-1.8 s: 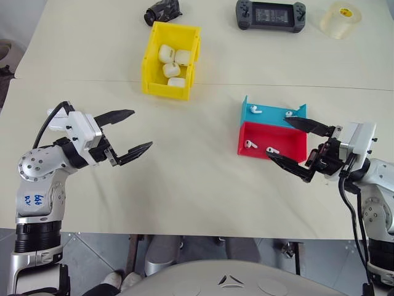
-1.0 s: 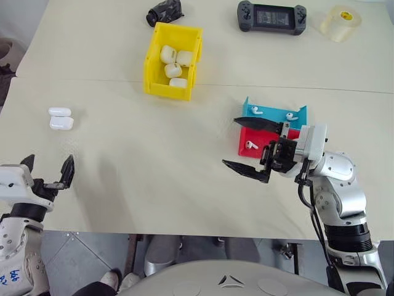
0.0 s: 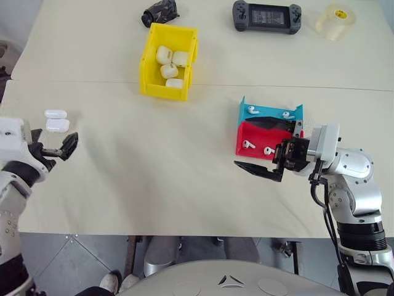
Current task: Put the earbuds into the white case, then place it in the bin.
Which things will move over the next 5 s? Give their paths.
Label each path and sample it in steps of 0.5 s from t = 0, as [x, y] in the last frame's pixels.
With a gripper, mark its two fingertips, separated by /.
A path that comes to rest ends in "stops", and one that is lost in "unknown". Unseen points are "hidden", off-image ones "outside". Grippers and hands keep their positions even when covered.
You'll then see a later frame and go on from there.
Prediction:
white earbud charging case: [57, 121] [57, 121] [57, 121] [57, 121] [57, 121] [72, 113] [148, 136] [189, 150] [204, 168] [206, 182] [215, 184]
left gripper: [42, 129]/[77, 132] [48, 127]/[76, 130] [49, 125]/[63, 122] [53, 125]/[67, 124] [57, 126]/[72, 126] [71, 115]/[88, 120] [143, 127]/[161, 147] [190, 135]/[201, 167] [214, 149]/[216, 189] [218, 163]/[216, 202] [226, 165]/[223, 203]
right gripper: [244, 120]/[234, 162] [239, 116]/[229, 160] [237, 111]/[225, 155] [235, 111]/[223, 155] [233, 112]/[220, 155] [237, 111]/[223, 154] [266, 113]/[249, 154] [291, 127]/[274, 163] [286, 142]/[273, 172] [277, 150]/[264, 168] [274, 150]/[265, 165]

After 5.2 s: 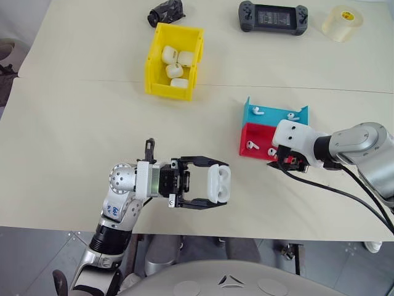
white earbud charging case: [219, 183] [221, 181] [221, 181] [222, 178] [219, 167] [221, 160] [223, 154] [223, 152] [222, 152] [218, 154] [212, 157]
white earbud: [273, 152] [273, 153] [273, 154] [272, 154] [253, 127] [244, 125] [231, 135] [230, 141] [228, 141] [222, 143] [216, 148]
left gripper: [229, 165]/[227, 203] [230, 162]/[230, 200] [230, 162]/[230, 200] [231, 160]/[230, 198] [228, 149]/[228, 186] [228, 143]/[231, 181] [227, 138]/[233, 176] [226, 134]/[233, 174] [225, 135]/[233, 175] [222, 138]/[228, 175] [218, 141]/[222, 177]
right gripper: [274, 150]/[267, 164] [272, 150]/[267, 160] [272, 151]/[267, 160] [270, 150]/[265, 158] [251, 120]/[244, 131] [243, 115]/[235, 129] [230, 125]/[222, 138] [231, 132]/[223, 145] [227, 131]/[220, 144] [256, 131]/[245, 149] [292, 132]/[276, 158]

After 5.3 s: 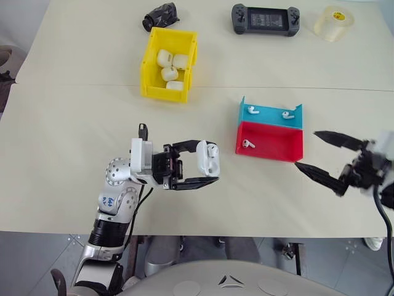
white earbud charging case: [208, 159] [214, 162] [218, 162] [218, 159] [218, 158] [217, 157] [217, 153] [214, 141] [216, 136] [218, 133] [217, 131]
white earbud: [212, 150] [217, 154] [222, 153] [221, 150] [221, 149] [220, 148] [220, 144] [216, 133] [218, 128] [221, 125] [220, 124]
white earbud: [253, 110] [257, 110] [255, 112] [252, 112] [251, 112] [251, 112] [262, 97] [265, 89] [245, 109] [229, 127] [224, 136]
left gripper: [216, 144]/[219, 178] [221, 147]/[224, 181] [225, 146]/[228, 180] [225, 144]/[228, 178] [224, 143]/[228, 176] [224, 142]/[228, 175] [223, 138]/[227, 171] [219, 127]/[224, 160] [221, 123]/[226, 155] [222, 121]/[227, 153] [221, 119]/[226, 152]
right gripper: [313, 133]/[295, 163] [284, 98]/[267, 123] [262, 97]/[250, 120] [255, 101]/[248, 119] [251, 105]/[246, 116] [249, 106]/[246, 115] [261, 93]/[257, 101] [264, 84]/[259, 94] [246, 102]/[239, 113] [230, 120]/[223, 130] [227, 129]/[220, 139]

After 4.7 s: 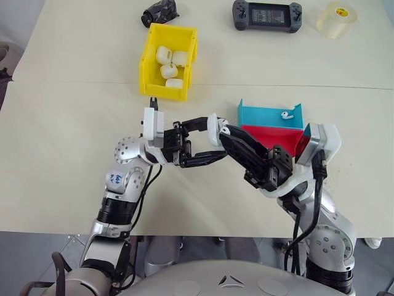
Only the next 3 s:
white earbud charging case: [218, 132] [216, 131] [212, 135] [210, 145] [212, 141] [158, 77] [174, 59]
white earbud: [224, 132] [225, 138] [218, 141] hidden hidden hidden hidden
left gripper: [222, 120]/[228, 153] [220, 118]/[225, 151] [216, 123]/[221, 152] [211, 131]/[216, 159] [211, 128]/[217, 157] [151, 70]/[172, 87] [163, 42]/[188, 55]
right gripper: [226, 125]/[219, 135] [227, 132]/[220, 142] [229, 133]/[220, 150] [204, 139]/[202, 143] [231, 152]/[230, 155] [295, 134]/[275, 157] [297, 124]/[269, 151]

